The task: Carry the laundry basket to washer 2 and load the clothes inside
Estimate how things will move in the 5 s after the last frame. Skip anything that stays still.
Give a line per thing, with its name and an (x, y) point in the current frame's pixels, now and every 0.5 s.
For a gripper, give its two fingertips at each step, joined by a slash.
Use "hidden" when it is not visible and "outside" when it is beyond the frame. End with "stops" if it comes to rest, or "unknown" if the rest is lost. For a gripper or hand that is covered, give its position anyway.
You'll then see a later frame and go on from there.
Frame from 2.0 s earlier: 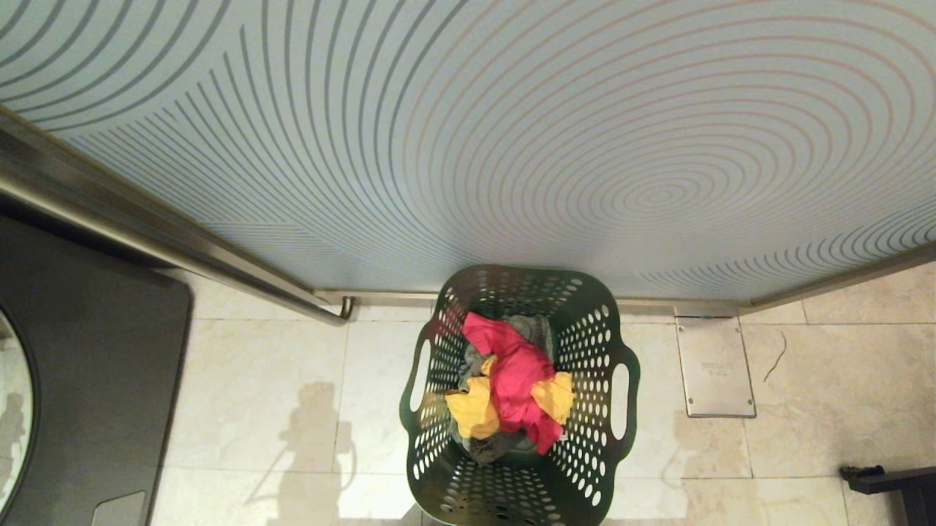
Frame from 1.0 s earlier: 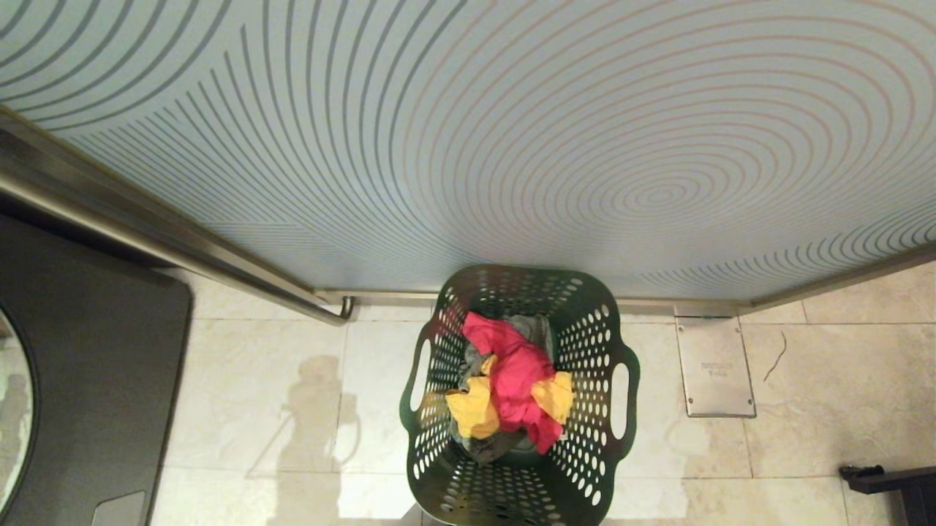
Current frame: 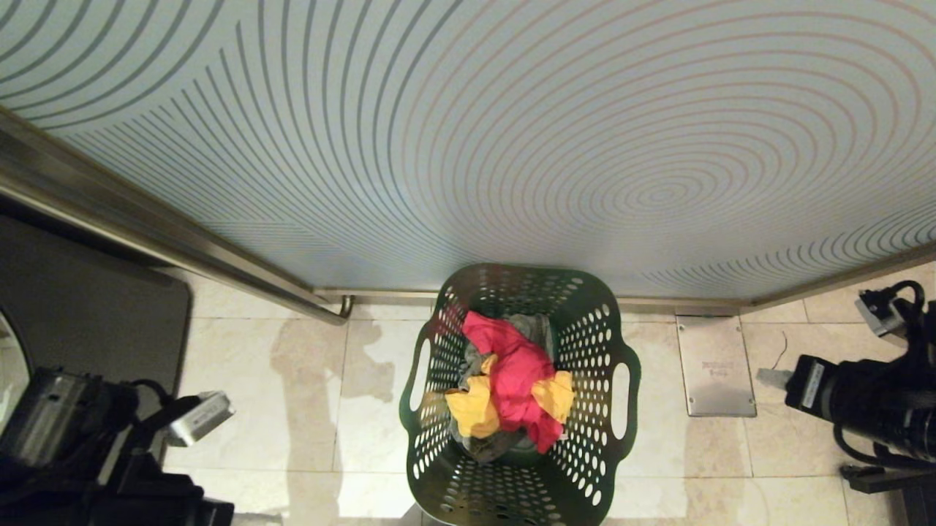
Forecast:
robot's left gripper: (279, 521)/(281, 522) (316, 487)/(318, 487) (318, 493)/(320, 493) (340, 492)/(342, 492) (365, 487)/(367, 487) (392, 480)/(405, 482) (399, 445)/(446, 450) (383, 417)/(443, 427) (398, 405)/(456, 413) (407, 404)/(463, 413) (415, 402)/(469, 412)
robot's right gripper: (763, 373)/(765, 374) (677, 356)/(679, 356) (645, 377)/(647, 378) (644, 399)/(646, 401) (628, 403)/(654, 415) (616, 409)/(662, 429) (621, 409)/(675, 431) (626, 414)/(683, 438) (625, 412)/(683, 436) (623, 412)/(681, 437) (622, 404)/(678, 427)

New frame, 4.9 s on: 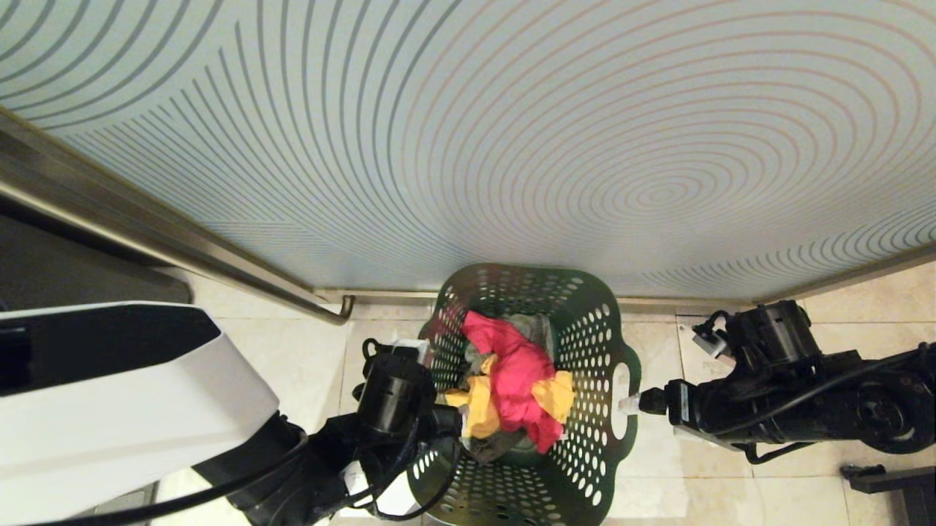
robot's left gripper: (414, 402)/(469, 411) (415, 403)/(469, 413) (415, 402)/(469, 412) (415, 403)/(469, 413) (415, 403)/(469, 413) (415, 402)/(469, 412) (416, 401)/(470, 411) (417, 405)/(471, 414) (425, 399)/(478, 408) (435, 371)/(488, 376) (433, 372)/(486, 377)
robot's right gripper: (621, 407)/(678, 430) (617, 385)/(671, 408) (610, 369)/(662, 392) (602, 372)/(655, 394) (582, 364)/(634, 384) (564, 356)/(614, 374) (541, 361)/(591, 379) (541, 366)/(594, 385) (538, 377)/(592, 394) stops

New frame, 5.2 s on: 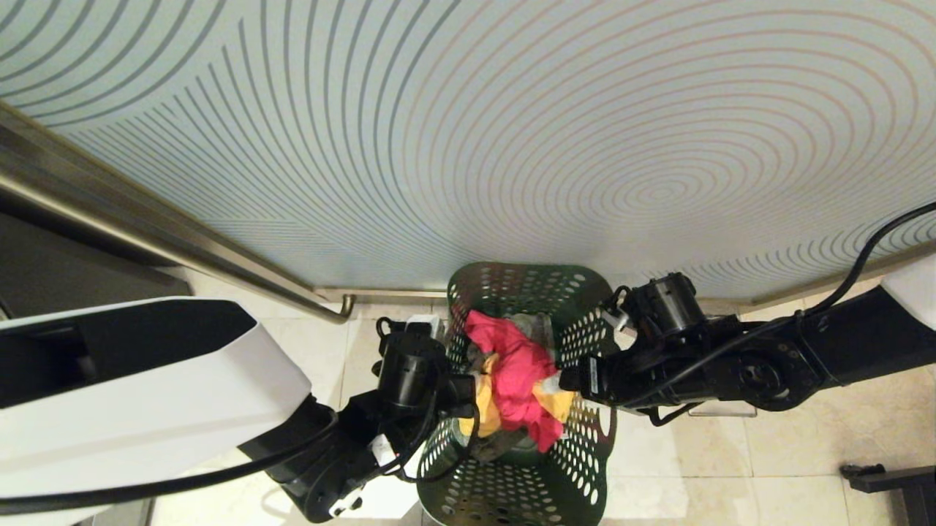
green laundry basket: (519, 397) (516, 397) (516, 397) (514, 397) (514, 398) (515, 402) (515, 410) (516, 418) (515, 428) (515, 435) (516, 443)
robot's left gripper: (440, 373)/(478, 377) (454, 378)/(462, 379) (454, 380)/(462, 381) (449, 394)/(456, 395) (450, 399)/(458, 400) (451, 404)/(459, 405) (453, 405)/(461, 407) (457, 411)/(465, 413) (458, 418)/(466, 421) stops
robot's right gripper: (542, 388)/(588, 401) (565, 398)/(570, 399) stops

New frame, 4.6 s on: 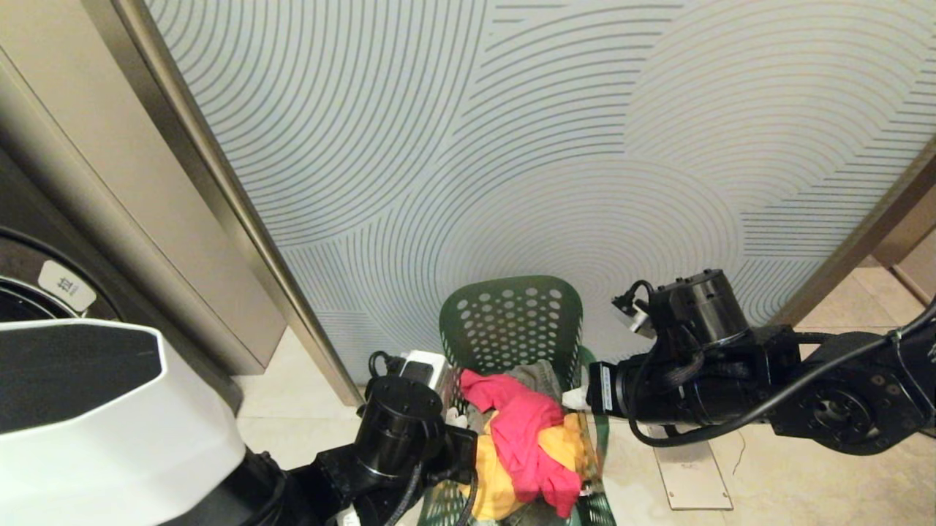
green laundry basket: (515, 437) (516, 445) (517, 453) (520, 458) (521, 460) (521, 463) (521, 465) stops

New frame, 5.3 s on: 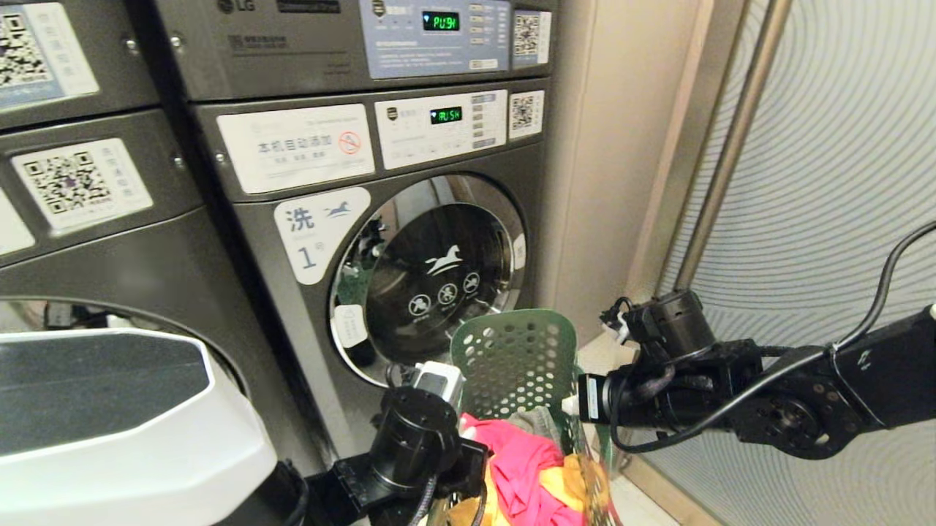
green laundry basket: (521, 470) (519, 472) (518, 472) (520, 473) (521, 473) (521, 475) (522, 481) (534, 467) (557, 457) (590, 451) (618, 445)
robot's left gripper: (466, 427)/(475, 430) (466, 427)/(475, 430) (465, 428)/(474, 431) (467, 427)/(475, 430) (466, 430)/(474, 433) (466, 433)/(475, 436) (466, 435)/(474, 438) (482, 412)/(490, 415) (505, 395)/(513, 398) (540, 393)/(548, 396) (575, 380)/(583, 384)
robot's right gripper: (564, 402)/(569, 402) (565, 403)/(570, 404) (565, 403)/(570, 404) (564, 404)/(569, 404) (564, 405)/(569, 406) (564, 407)/(569, 407) (564, 409)/(569, 410) (574, 399)/(579, 399) (603, 388)/(608, 388) (637, 391)/(642, 391) (664, 381)/(669, 381)

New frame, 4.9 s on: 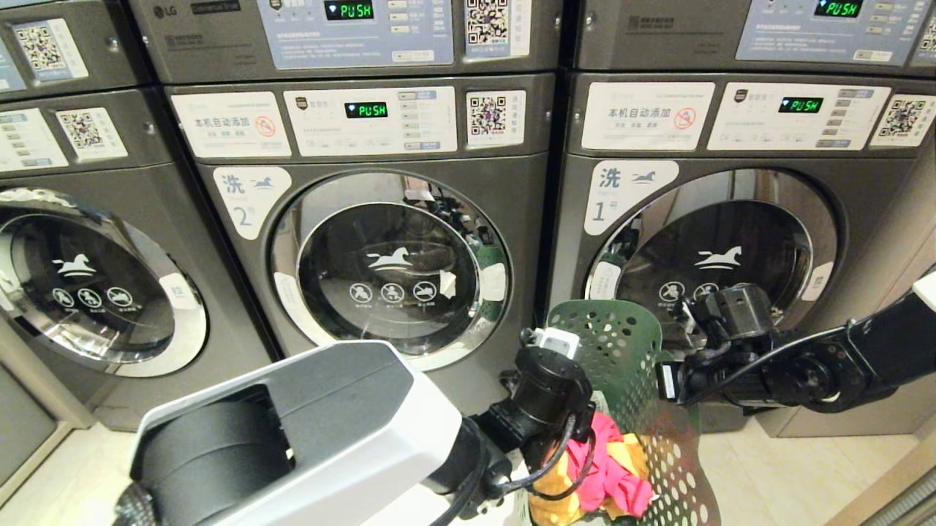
green laundry basket: (614, 446) (626, 444) (623, 441) (624, 434) (624, 426) stops
robot's left gripper: (566, 384)/(575, 387) (590, 388)/(598, 391) (594, 397)/(602, 400) (605, 394)/(613, 397) (605, 400)/(613, 403) (607, 400)/(615, 404) (607, 403)/(615, 406) (593, 401)/(631, 414) (561, 397)/(612, 417) (536, 402)/(585, 423) (528, 388)/(579, 408)
robot's right gripper: (659, 381)/(664, 381) (674, 386)/(679, 386) (675, 389)/(680, 389) (670, 372)/(675, 372) (670, 372)/(674, 372) (664, 372)/(689, 371) (654, 377)/(700, 375) (651, 379)/(705, 376) (651, 377)/(709, 375) (654, 384)/(714, 380) (661, 397)/(725, 389)

